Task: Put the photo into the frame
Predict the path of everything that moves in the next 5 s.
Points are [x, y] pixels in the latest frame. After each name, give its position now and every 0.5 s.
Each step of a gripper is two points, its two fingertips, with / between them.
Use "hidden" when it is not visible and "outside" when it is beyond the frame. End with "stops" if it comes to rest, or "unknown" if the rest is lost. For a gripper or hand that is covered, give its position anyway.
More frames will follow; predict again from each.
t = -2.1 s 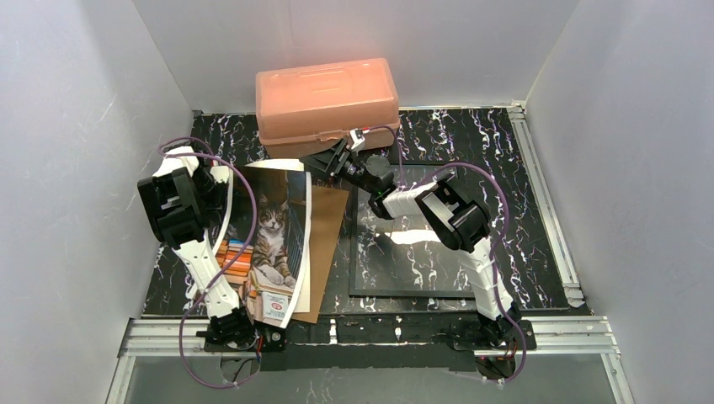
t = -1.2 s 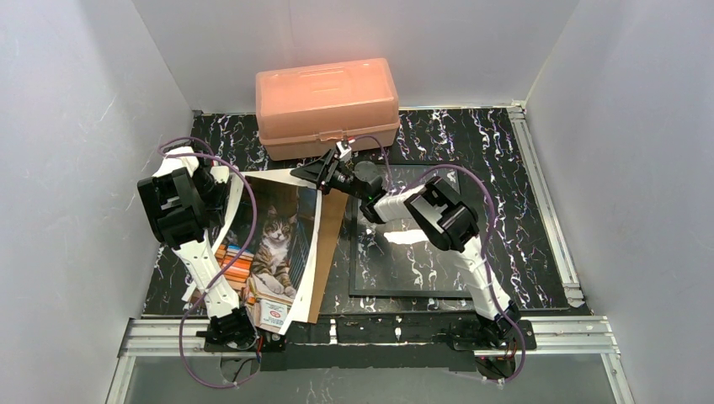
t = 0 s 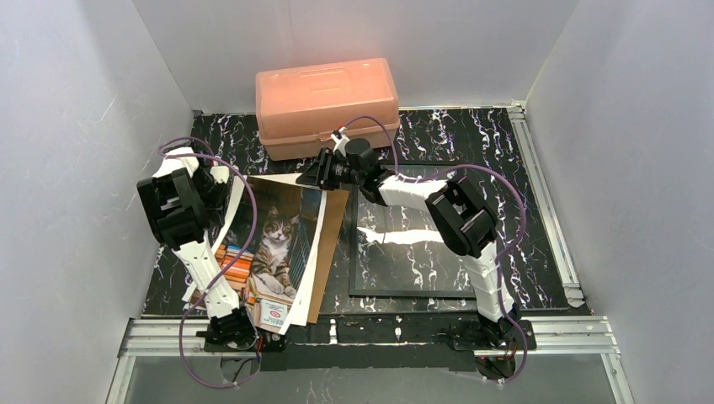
cream mat border: [262, 246] [262, 246] [262, 246] [263, 240] [267, 220] [267, 201] [280, 165] [294, 139] [298, 135] [315, 159] [331, 176]
cat photo: [262, 247] [262, 247] [262, 247] [267, 247] [267, 235] [260, 231] [257, 240] [259, 245] stops
left gripper: [223, 217]/[219, 205] [223, 217]/[219, 205] [223, 217]/[219, 205] [226, 218]/[222, 206] [229, 212]/[229, 199] [229, 204]/[231, 190] [227, 200]/[230, 184] [236, 183]/[238, 166] [253, 156]/[252, 137] [266, 167]/[260, 145] [274, 178]/[267, 153]
right gripper: [296, 181]/[306, 184] [301, 187]/[311, 190] [300, 184]/[308, 187] [299, 175]/[304, 179] [293, 154]/[297, 157] [285, 134]/[289, 138] [291, 110]/[295, 115] [309, 94]/[312, 99] [329, 93]/[332, 97] [350, 108]/[353, 113] [364, 123]/[366, 127]

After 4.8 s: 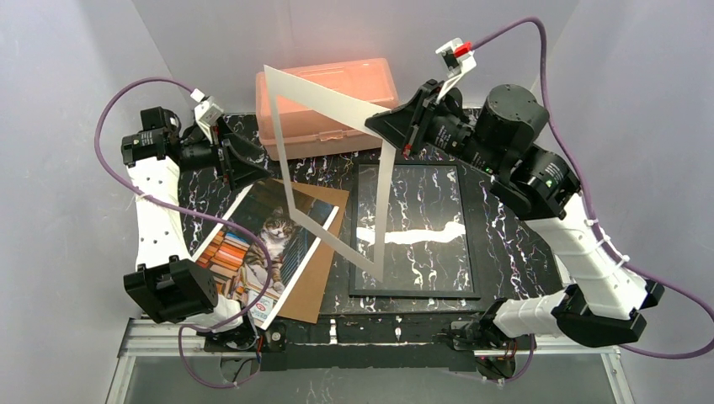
cream mat border: [331, 174] [330, 180] [341, 168] [332, 169] [327, 168] [328, 161] [316, 182] stops
left gripper: [271, 175]/[264, 151] [280, 183]/[272, 157] [278, 181]/[272, 156] [281, 179]/[276, 151] [283, 176]/[279, 154] [281, 170]/[280, 165] stops
right gripper: [365, 122]/[367, 126] [361, 125]/[365, 129] [374, 109]/[376, 113] [374, 106]/[377, 111] [376, 104]/[378, 108] [378, 101]/[380, 105] [370, 127]/[372, 132] [373, 141]/[381, 147] [385, 166]/[380, 180] [382, 170]/[373, 186] [380, 175]/[371, 188]

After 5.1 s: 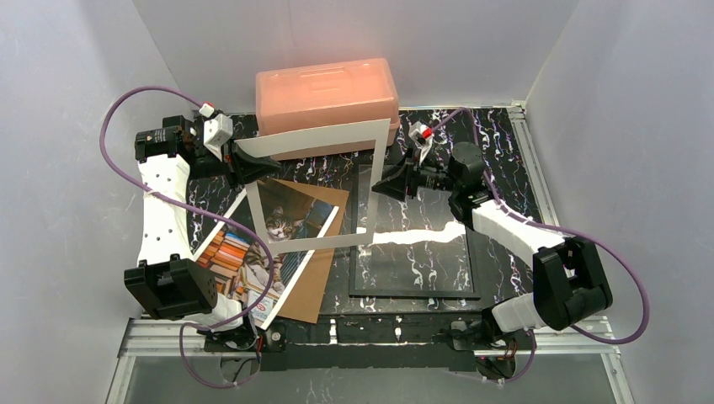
cream mat border: [315, 187] [318, 185] [340, 180] [386, 218] [399, 219] [409, 221] stops
left gripper: [282, 169]/[281, 164] [282, 174]/[281, 166] [281, 187]/[274, 163] [278, 178]/[269, 166] [279, 187]/[269, 174] stops
right gripper: [379, 176]/[370, 189] [374, 185]/[373, 189] [392, 181]/[391, 185] [421, 198]/[420, 202] [439, 198]/[439, 202] [448, 195]/[451, 199] [442, 193]/[446, 197] [439, 195]/[444, 198] [436, 196]/[442, 199] [434, 198]/[440, 200] [437, 203]/[442, 205]

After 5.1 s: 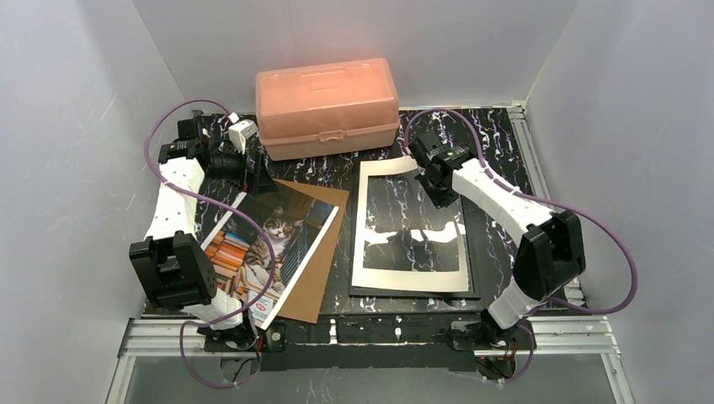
right gripper: [437, 204]/[443, 206] [442, 204]/[447, 206] [441, 206]/[446, 209] [437, 208]/[443, 210] [439, 207]/[445, 209] [441, 207]/[446, 209] [442, 208]/[447, 210] [443, 209]/[448, 211] [441, 213]/[448, 213] [434, 218]/[447, 211] [432, 219]/[447, 206]

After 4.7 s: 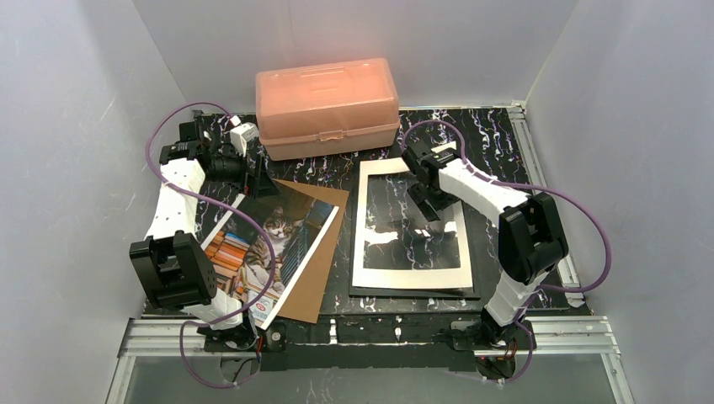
right gripper: [430, 221]/[445, 209] [428, 208]/[442, 198] [403, 169]/[415, 167] [388, 173]/[398, 173] [373, 177]/[381, 178] [372, 199]/[380, 200] [376, 226]/[383, 227] [379, 254]/[386, 253] [377, 270]/[384, 269] [373, 276]/[380, 276] [371, 278]/[378, 278]

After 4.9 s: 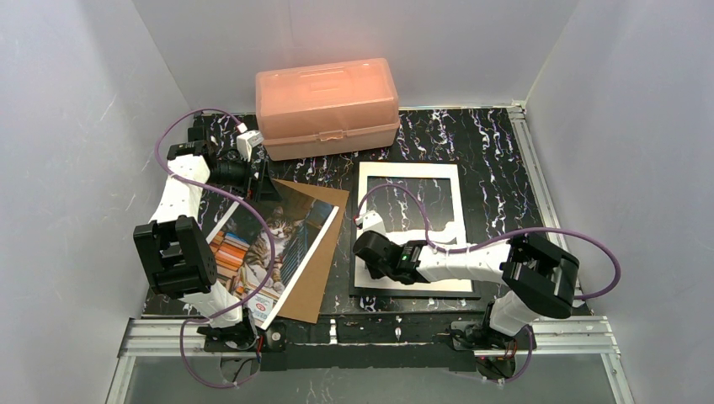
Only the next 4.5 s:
right gripper: [371, 277]/[378, 277] [370, 281]/[376, 280] [371, 283]/[378, 282] [366, 287]/[372, 287] [358, 291]/[365, 291] [362, 285]/[369, 284] [385, 239]/[393, 240] [381, 186]/[389, 188] [368, 176]/[376, 178] [366, 179]/[374, 181]

